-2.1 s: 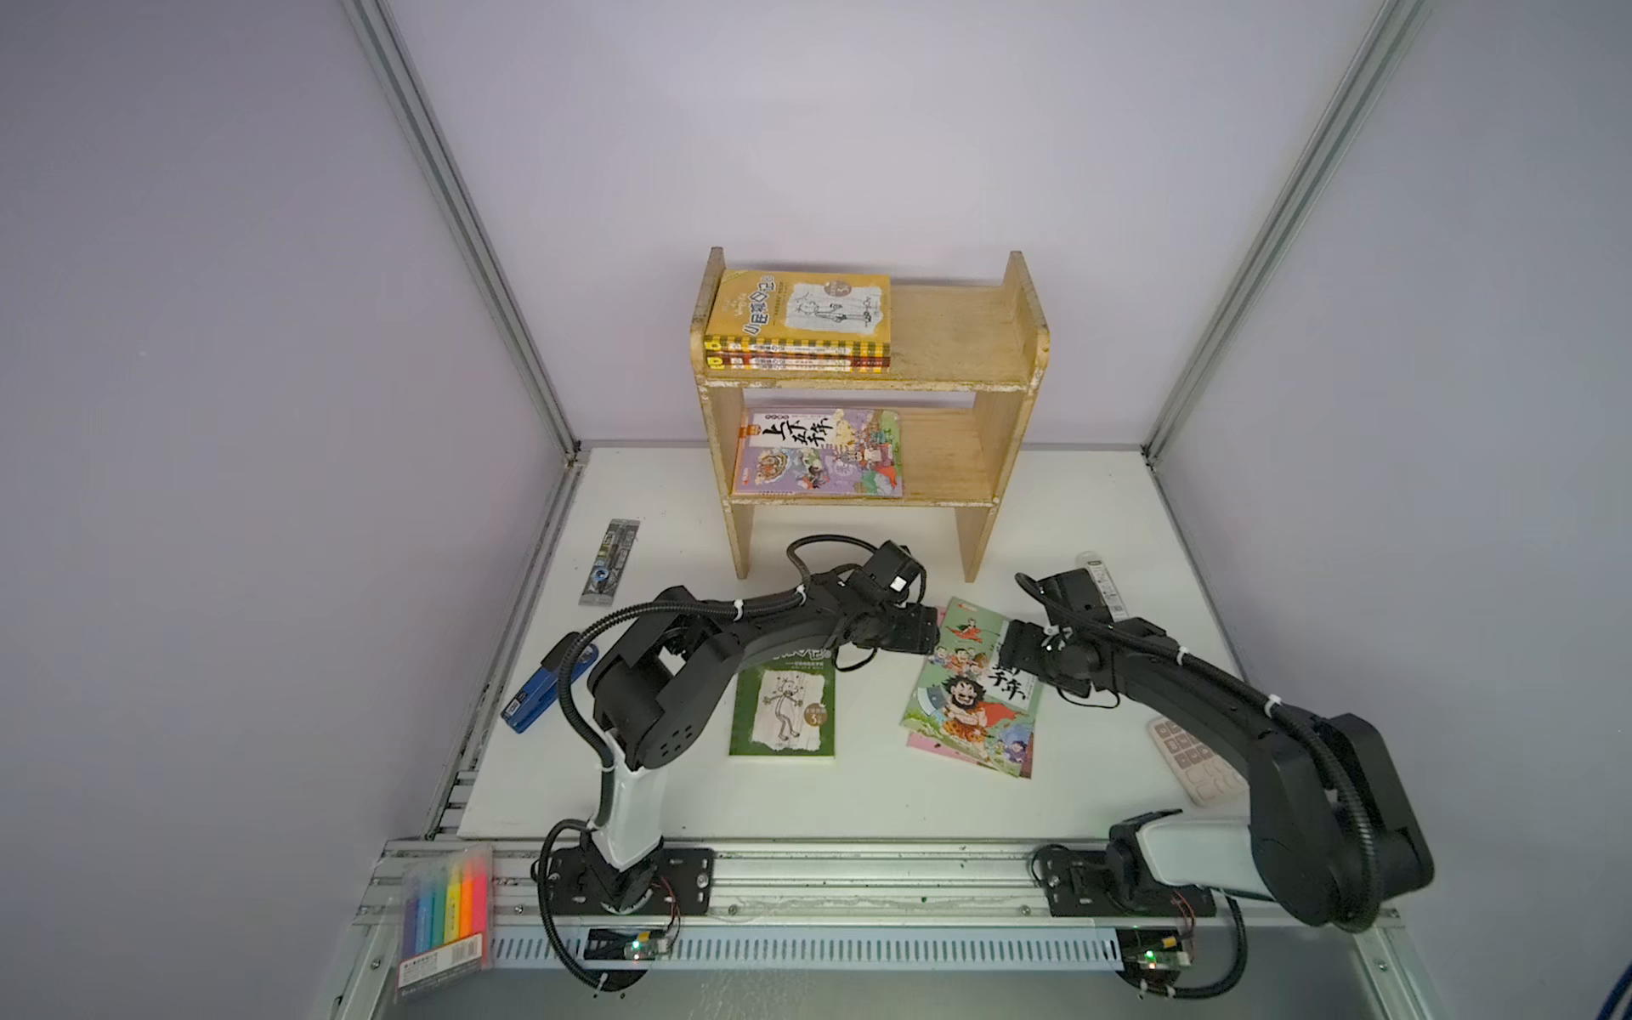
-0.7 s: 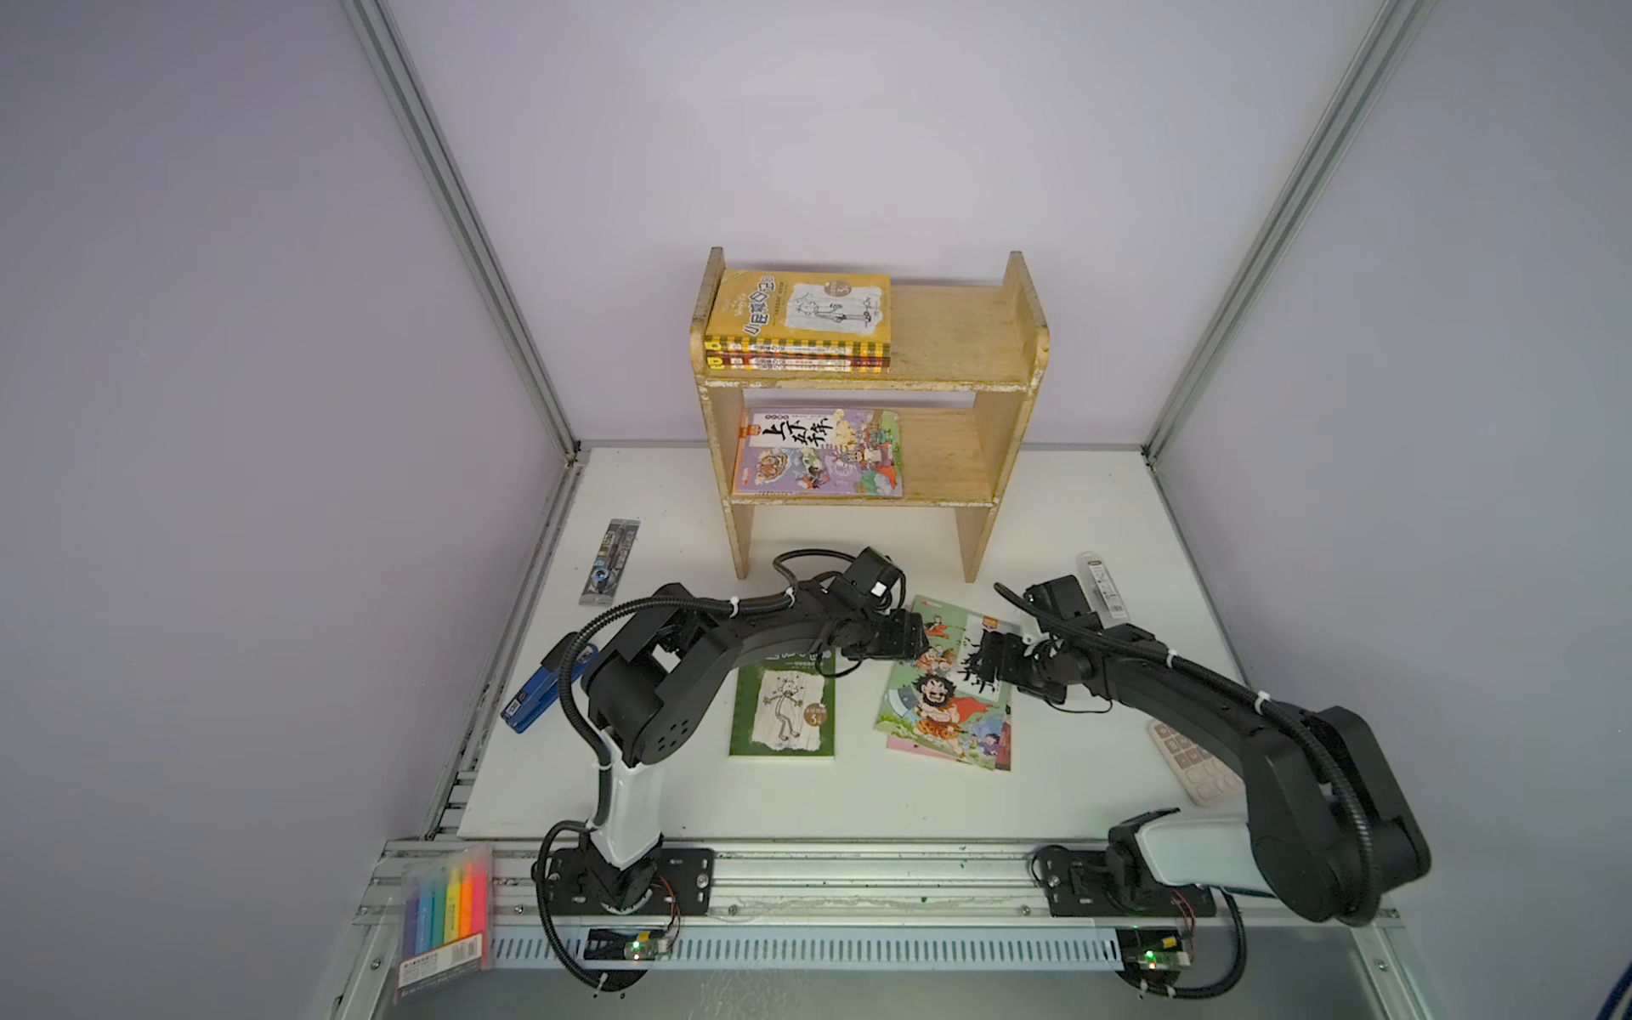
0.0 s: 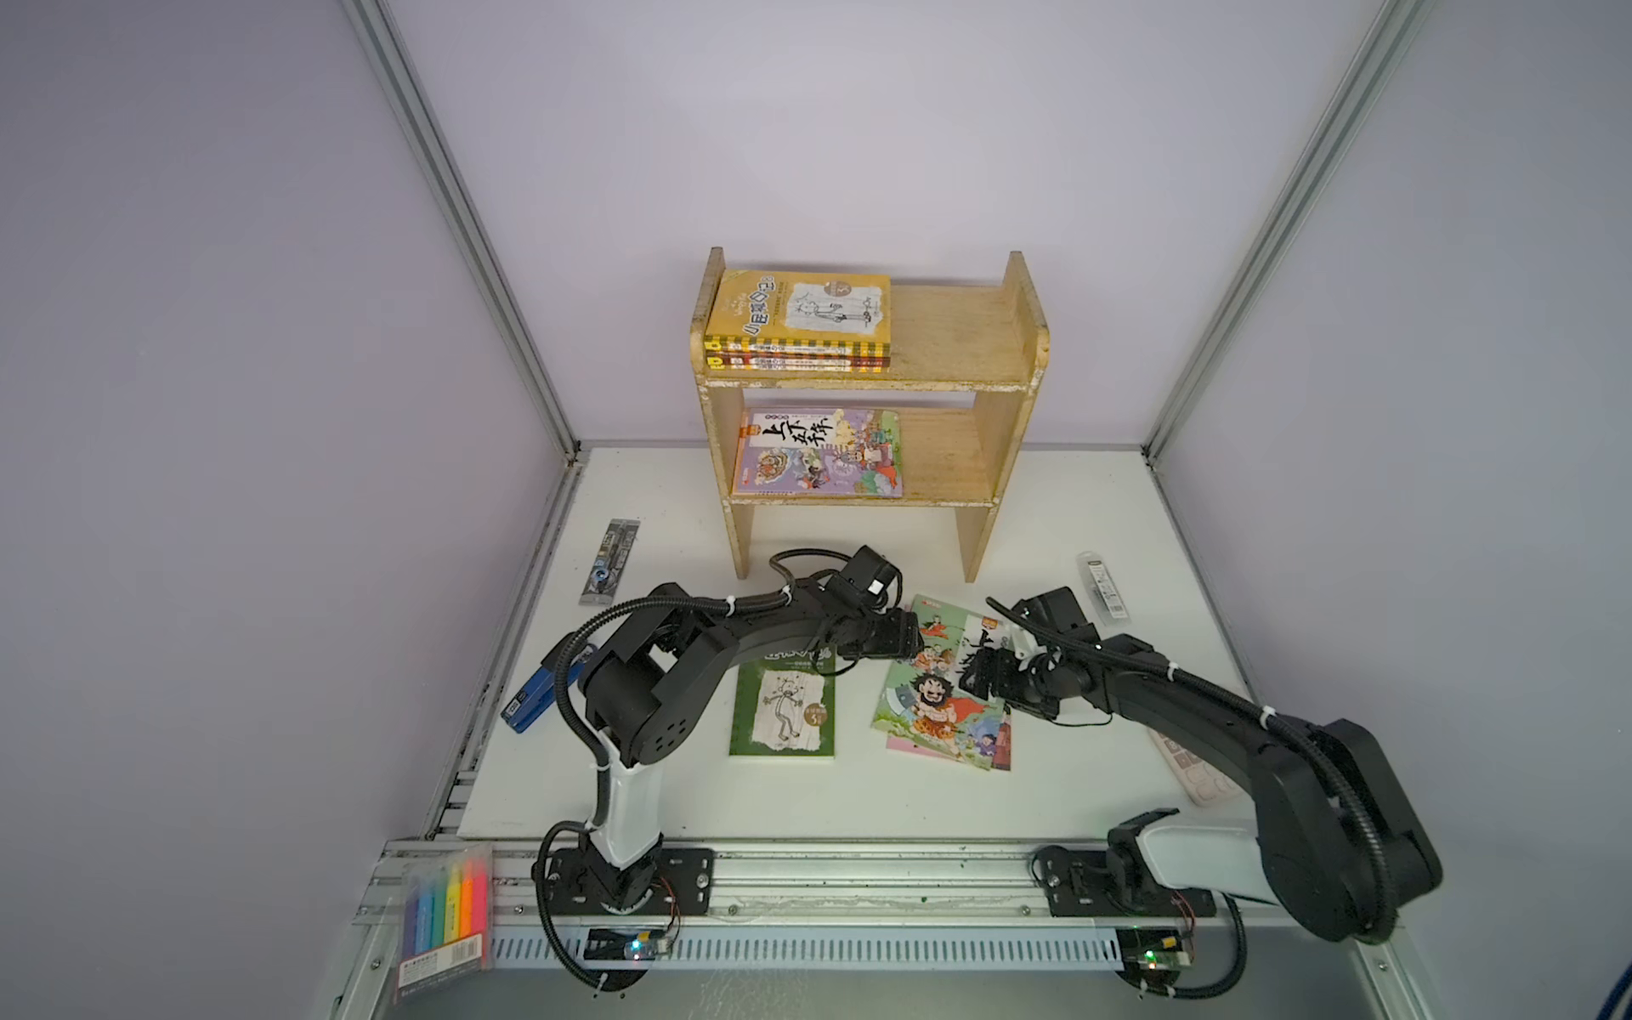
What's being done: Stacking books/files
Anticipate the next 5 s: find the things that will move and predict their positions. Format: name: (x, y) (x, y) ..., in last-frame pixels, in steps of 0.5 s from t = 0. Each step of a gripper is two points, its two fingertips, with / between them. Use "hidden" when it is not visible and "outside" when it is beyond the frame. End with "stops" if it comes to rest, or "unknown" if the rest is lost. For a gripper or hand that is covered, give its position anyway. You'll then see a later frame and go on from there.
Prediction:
light green cartoon book: (946, 681) (931, 671) (932, 663) (933, 655) (933, 648) (928, 655) (924, 653) (915, 640) (893, 617) (872, 558) (854, 510)
pink cartoon book: (949, 688) (936, 681) (935, 674) (934, 667) stops
robot's left gripper: (879, 647)/(920, 645) (879, 647)/(914, 644) (873, 645)/(898, 642) (888, 631)/(909, 629) (900, 629)/(904, 629) (884, 634)/(890, 635) (889, 641)/(892, 642) (879, 627)/(883, 627) (868, 617)/(872, 618) (846, 570)/(850, 570) (816, 510)/(819, 509)
robot's right gripper: (961, 685)/(1005, 700) (945, 676)/(987, 691) (936, 665)/(978, 679) (937, 659)/(978, 672) (937, 658)/(978, 670) (934, 654)/(975, 665) (932, 651)/(973, 661) (943, 640)/(986, 646) (967, 597)/(1015, 593) (978, 561)/(1028, 547) (962, 561)/(1011, 541)

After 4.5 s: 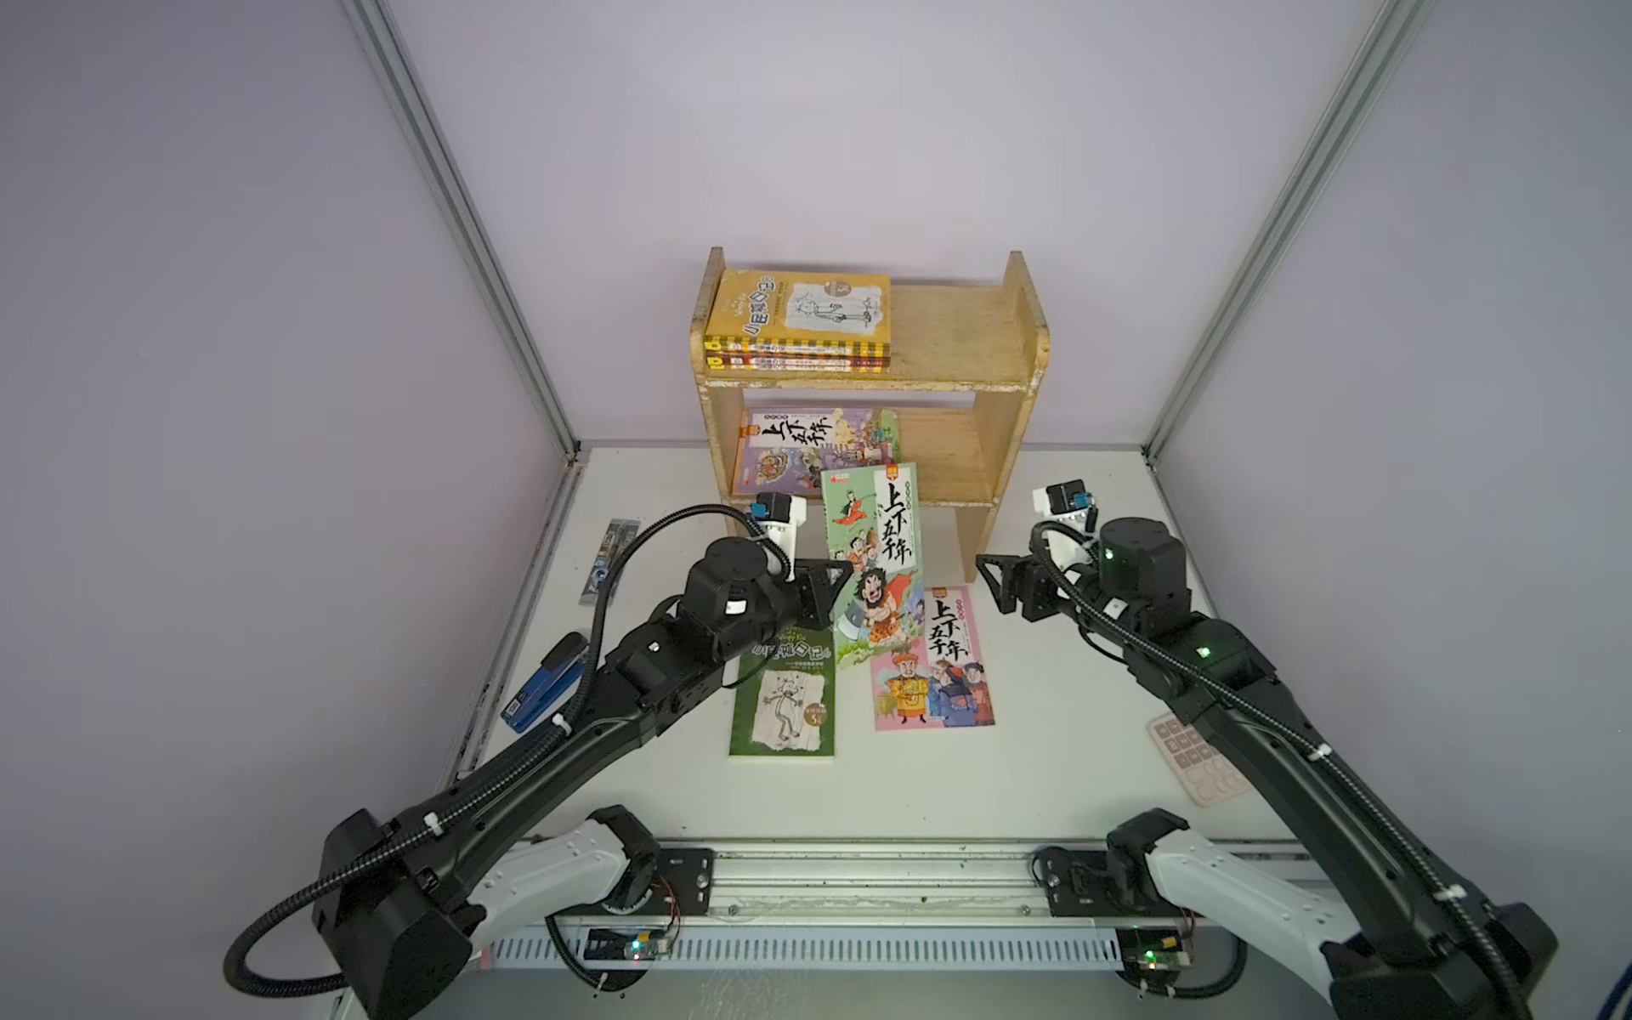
light green cartoon book: (872, 558) (854, 510) (838, 471) (833, 469) (828, 467) (825, 467) (822, 467) (827, 473) (831, 468) stops
robot's left gripper: (844, 564)/(848, 565) (815, 507)/(818, 506) (822, 466)/(825, 464) (825, 463)/(828, 461) (799, 483)/(802, 481) (796, 489)/(799, 486) (792, 490)/(796, 486) (782, 501)/(793, 489) (775, 511)/(789, 495) (740, 536)/(766, 511) (709, 576)/(744, 546)
robot's right gripper: (978, 560)/(1028, 546) (961, 561)/(1010, 541) (960, 562)/(1009, 541) (952, 559)/(1001, 536) (890, 552)/(937, 513) (832, 555)/(873, 503) (828, 548)/(866, 496) (839, 535)/(879, 484) (862, 530)/(905, 480) (884, 523)/(930, 478) (887, 532)/(935, 490)

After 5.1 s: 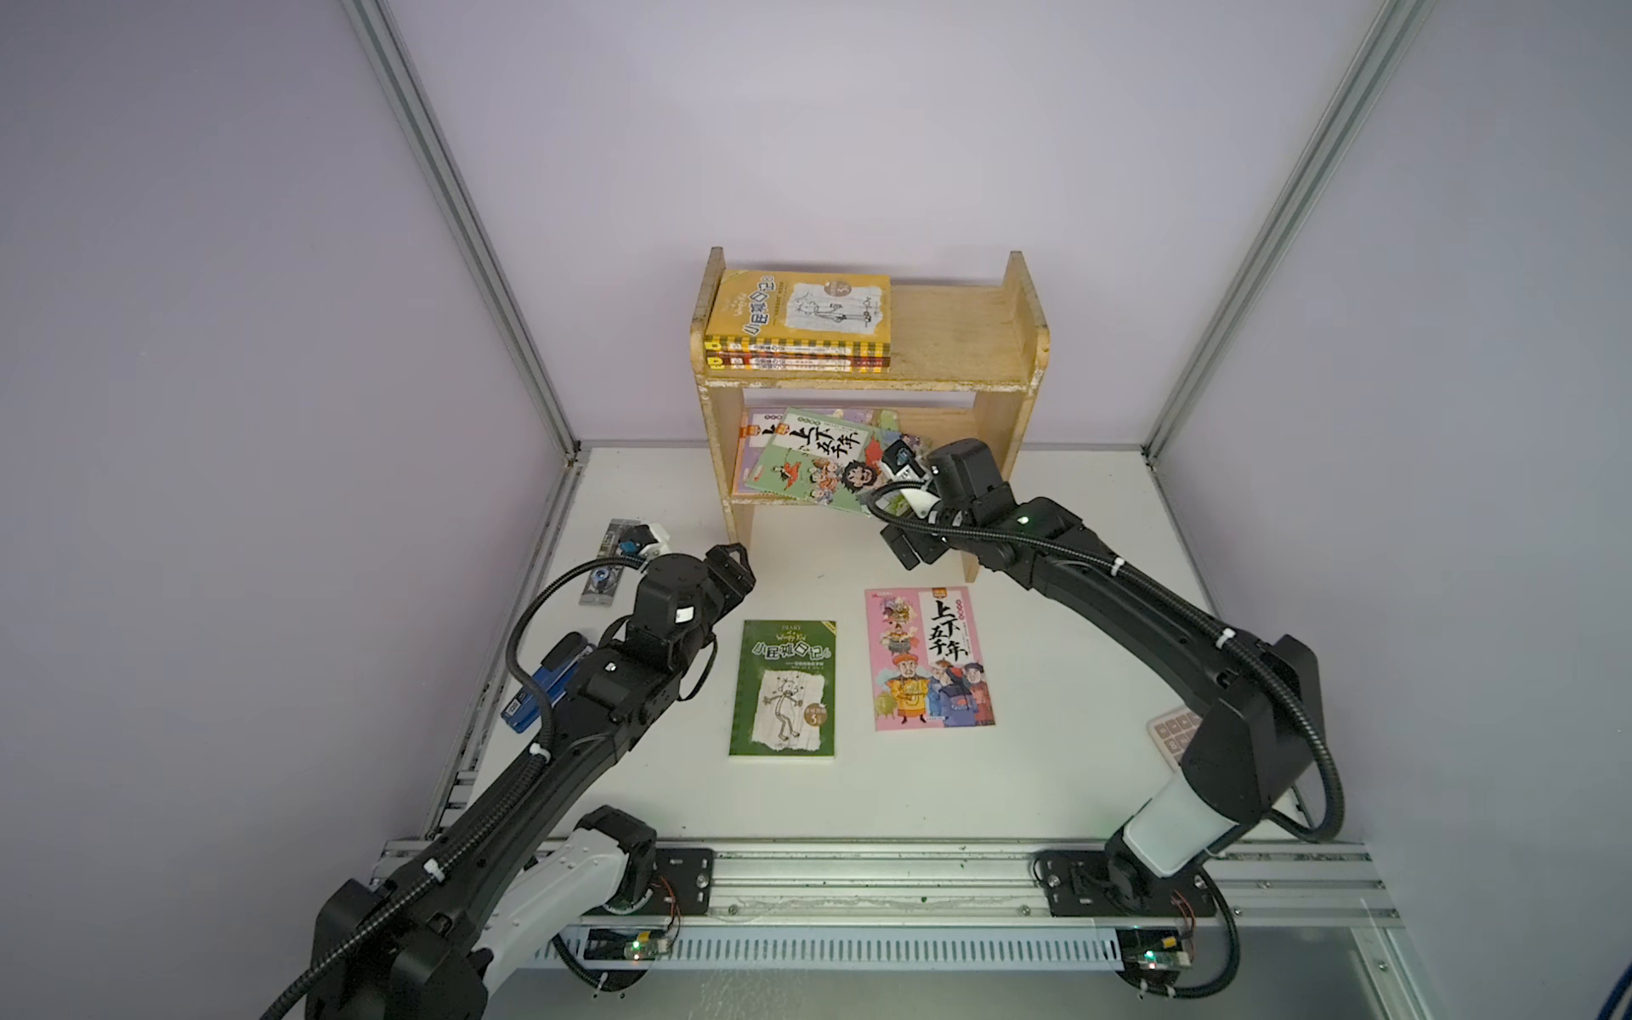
robot's left gripper: (705, 578)/(740, 548) (691, 594)/(726, 563) (688, 598)/(723, 566) (687, 599)/(722, 568) (681, 611)/(716, 579) (678, 613)/(713, 581) (675, 616)/(710, 584) (673, 618)/(708, 585) (672, 619)/(707, 586) (684, 616)/(721, 586) (748, 611)/(795, 591)
robot's right gripper: (887, 532)/(936, 490) (895, 507)/(949, 473) (895, 502)/(951, 474) (915, 479)/(933, 475) (933, 470)/(935, 469) (927, 470)/(928, 470) (909, 463)/(910, 463) (899, 466)/(900, 466) (899, 467)/(906, 466) (918, 474)/(931, 471) (936, 541)/(953, 537)

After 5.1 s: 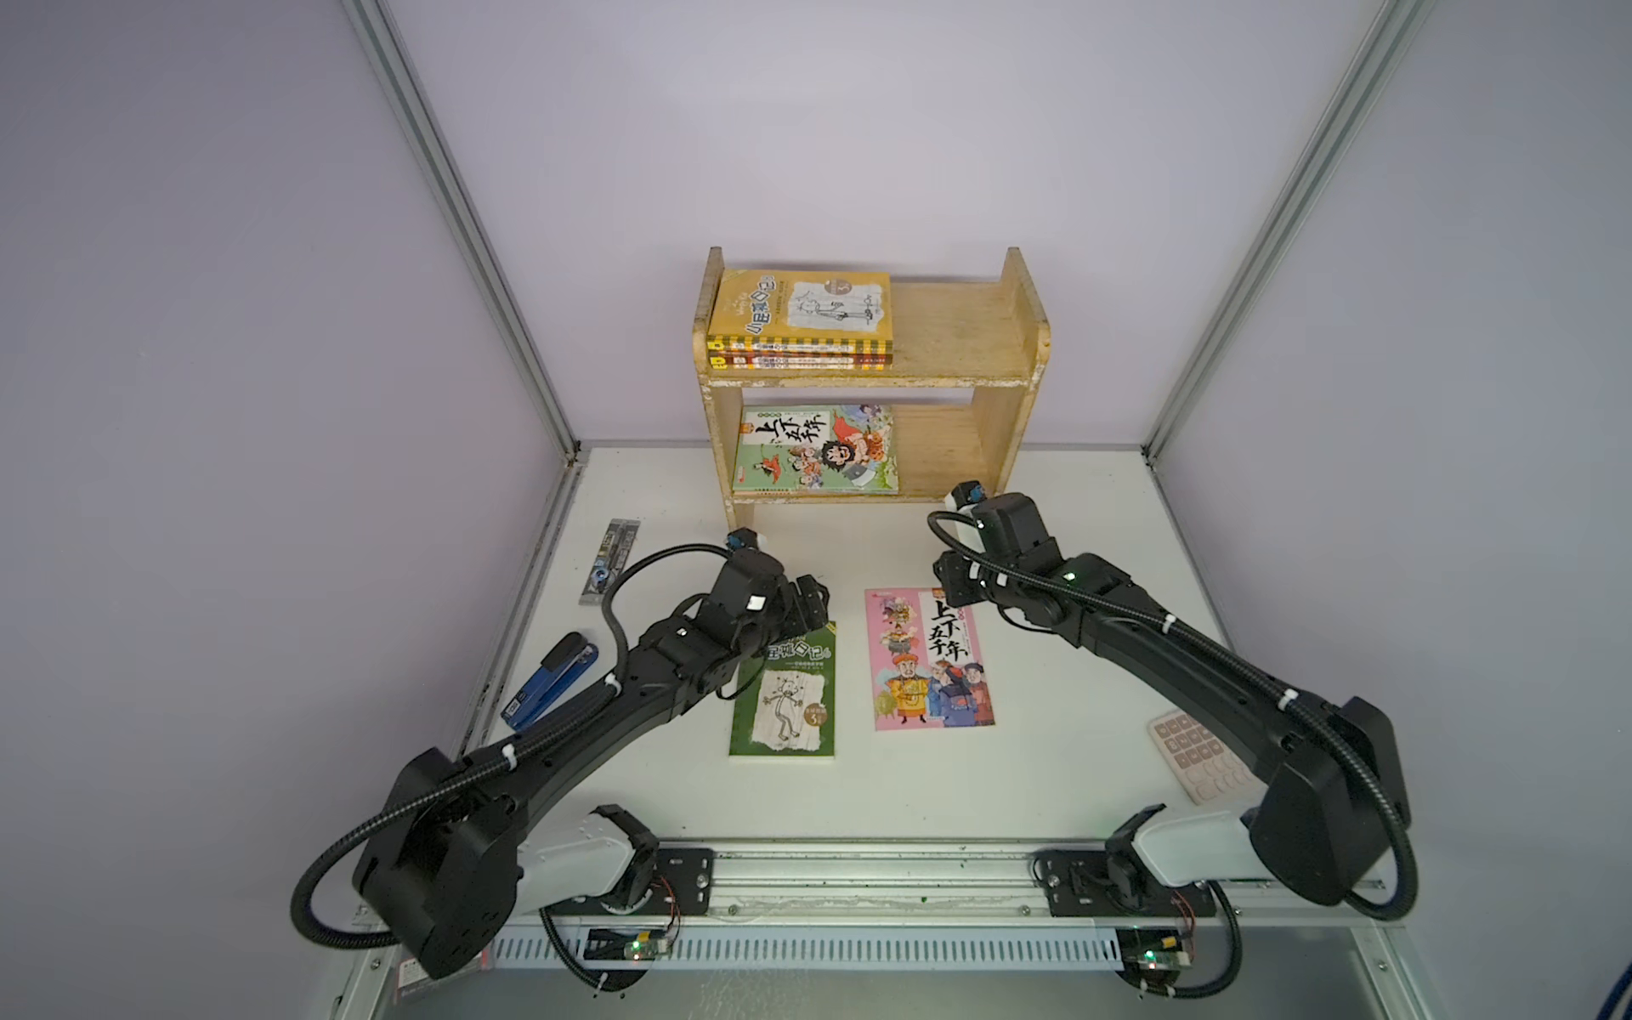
pink cartoon book: (928, 658) (928, 658) (928, 658) (927, 657) (926, 655) (927, 648) (928, 644) (930, 643) (915, 644) (891, 636) (867, 620)
robot's left gripper: (775, 610)/(825, 593) (840, 635)/(893, 627) (845, 658)/(896, 651) (850, 641)/(899, 631) (861, 631)/(907, 622) (866, 625)/(911, 616) (879, 615)/(921, 607) (895, 615)/(905, 613) (893, 620)/(896, 620) (859, 620)/(863, 622) (842, 604)/(846, 606)
robot's right gripper: (935, 568)/(953, 564) (963, 627)/(993, 629) (960, 649)/(988, 654) (956, 641)/(983, 646) (949, 632)/(971, 637) (947, 627)/(969, 631) (943, 624)/(964, 628) (940, 623)/(962, 628) (944, 616)/(972, 620) (951, 580)/(982, 578) (950, 582)/(981, 580)

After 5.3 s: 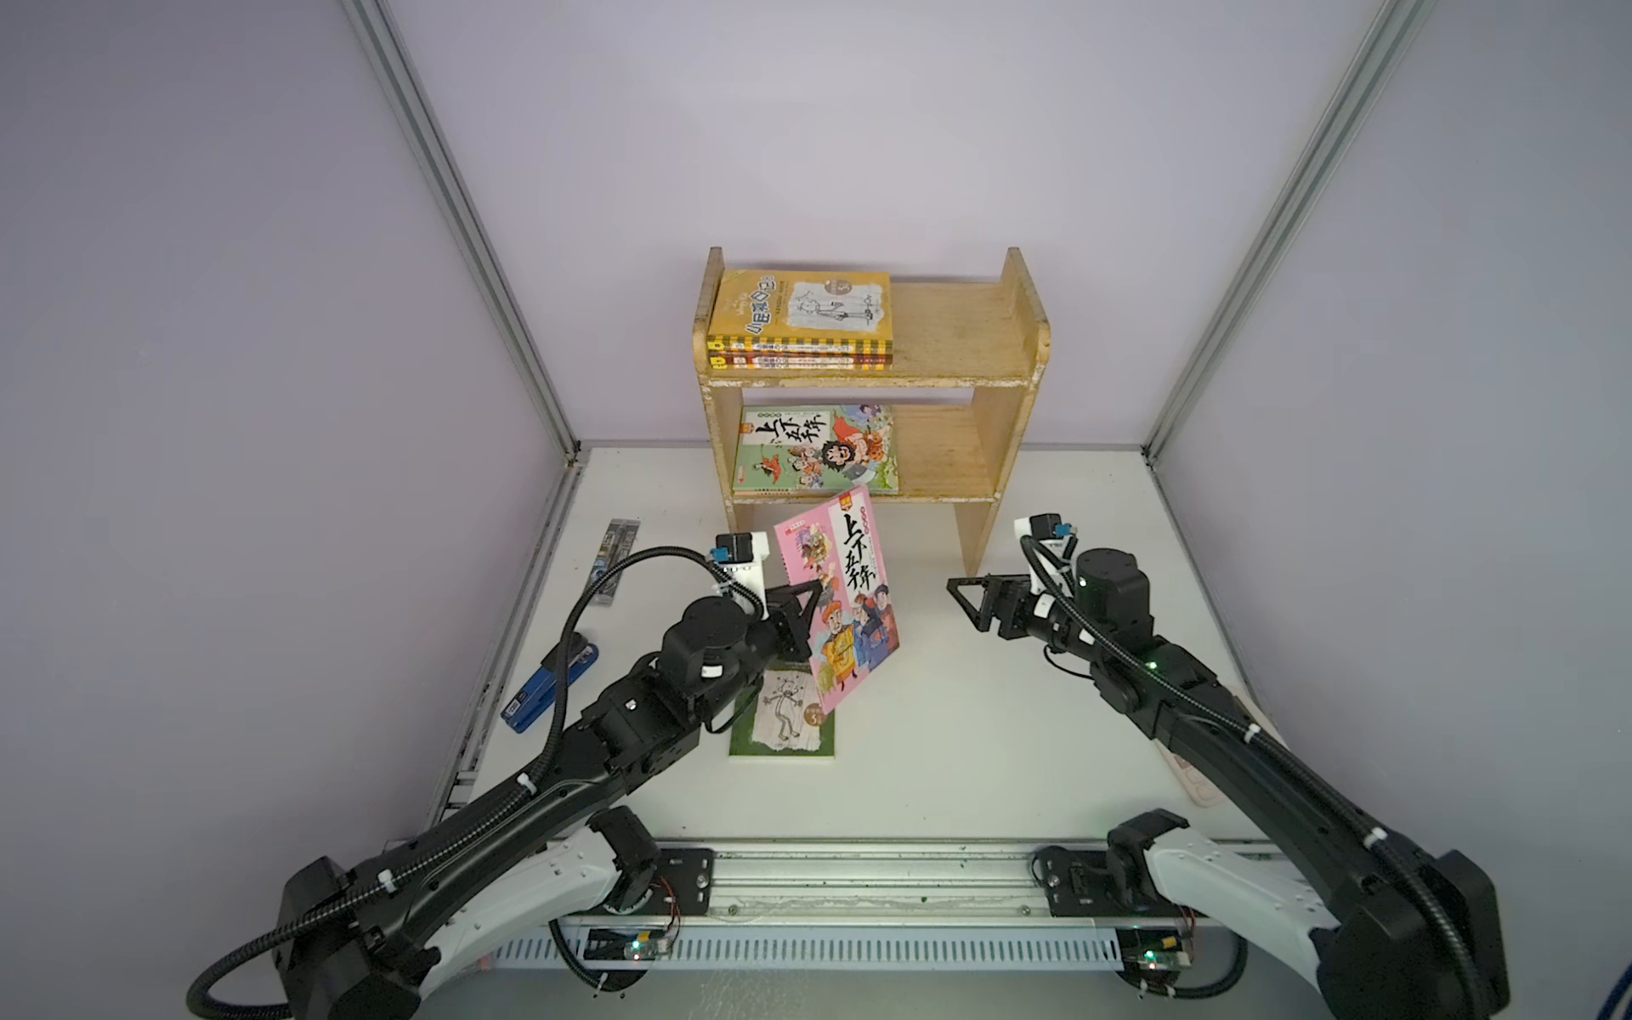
pink cartoon book: (839, 597) (839, 543) (859, 505) (855, 503) (852, 494) (850, 484) (844, 473) (836, 462) stops
robot's left gripper: (815, 585)/(819, 585) (810, 549)/(813, 548) (830, 511)/(833, 509) (828, 506)/(831, 504) (815, 508)/(818, 505) (804, 525)/(816, 514) (792, 509)/(802, 501) (789, 508)/(799, 500) (713, 544)/(735, 529) (684, 575)/(723, 553) (686, 582)/(726, 560)
robot's right gripper: (949, 584)/(983, 582) (940, 603)/(964, 607) (941, 597)/(956, 603) (909, 583)/(918, 593) (910, 557)/(912, 560) (911, 544)/(912, 544) (892, 522)/(894, 522) (883, 502)/(885, 502) (880, 490)/(882, 490) (876, 494)/(888, 497) (876, 494)/(905, 500)

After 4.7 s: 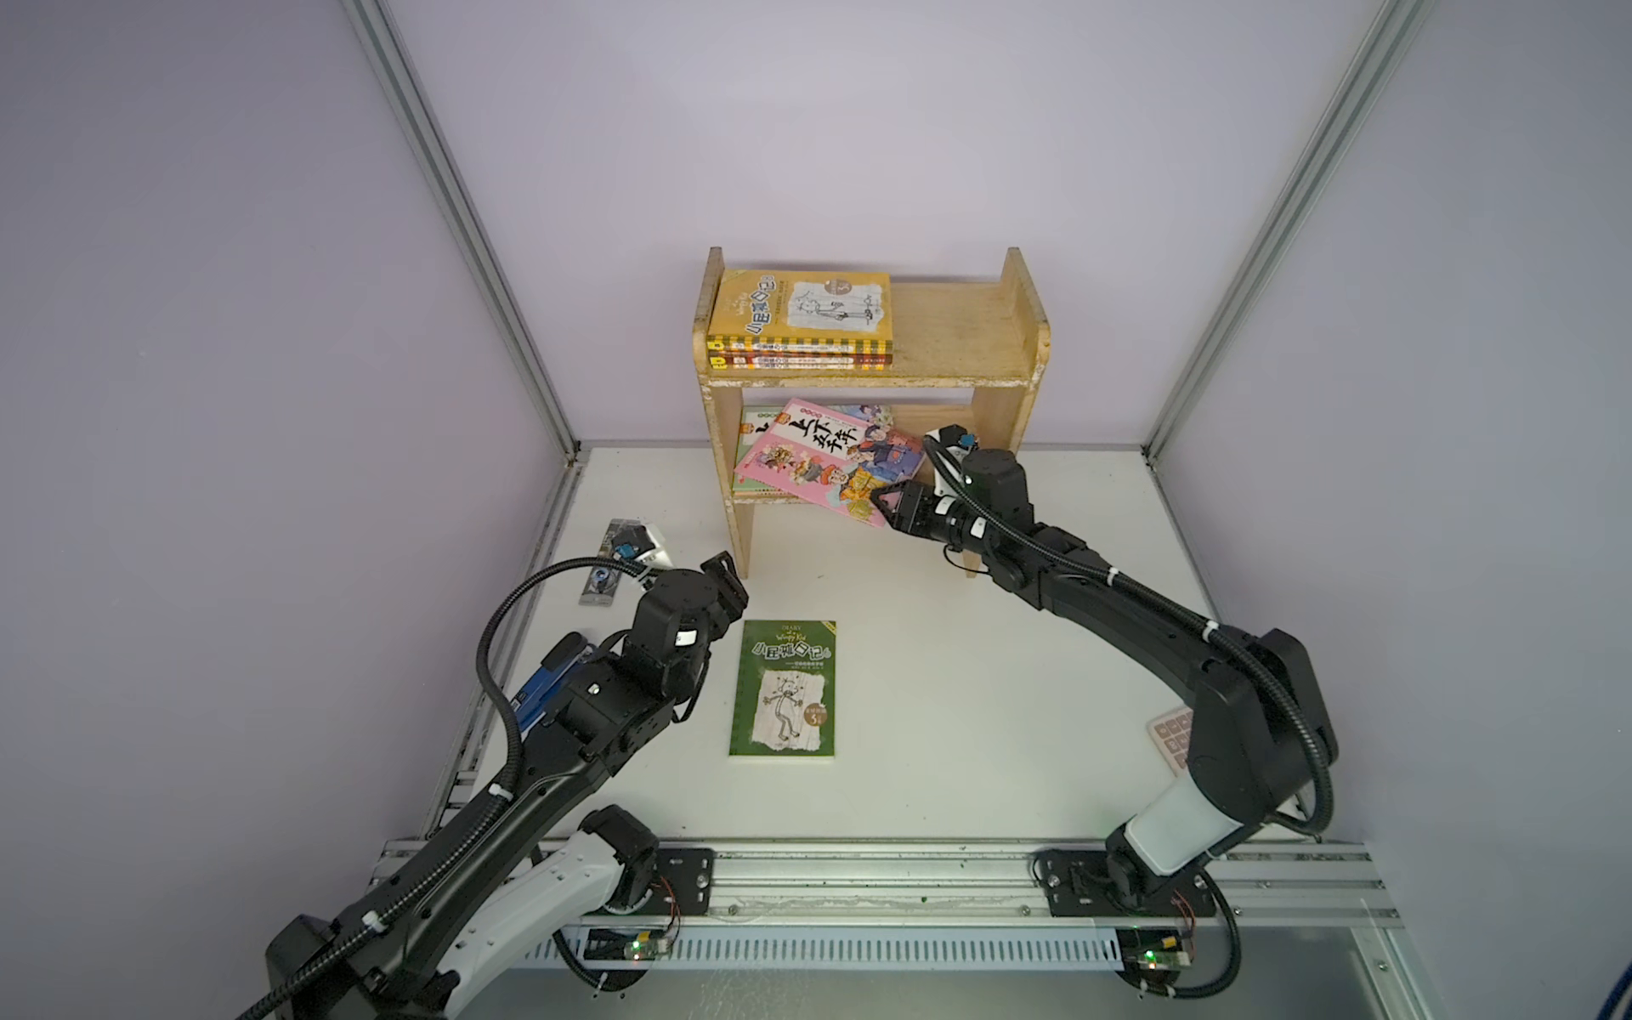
robot's left gripper: (688, 578)/(727, 556) (677, 588)/(718, 564) (669, 604)/(715, 576) (670, 608)/(715, 579) stops
robot's right gripper: (872, 494)/(891, 499) (891, 497)/(925, 500) (878, 526)/(928, 498) (837, 527)/(877, 485) (841, 521)/(880, 478) (865, 516)/(905, 476) (889, 502)/(934, 471) (903, 501)/(951, 474) (913, 498)/(963, 473) (931, 488)/(951, 480) (935, 457)/(937, 456)

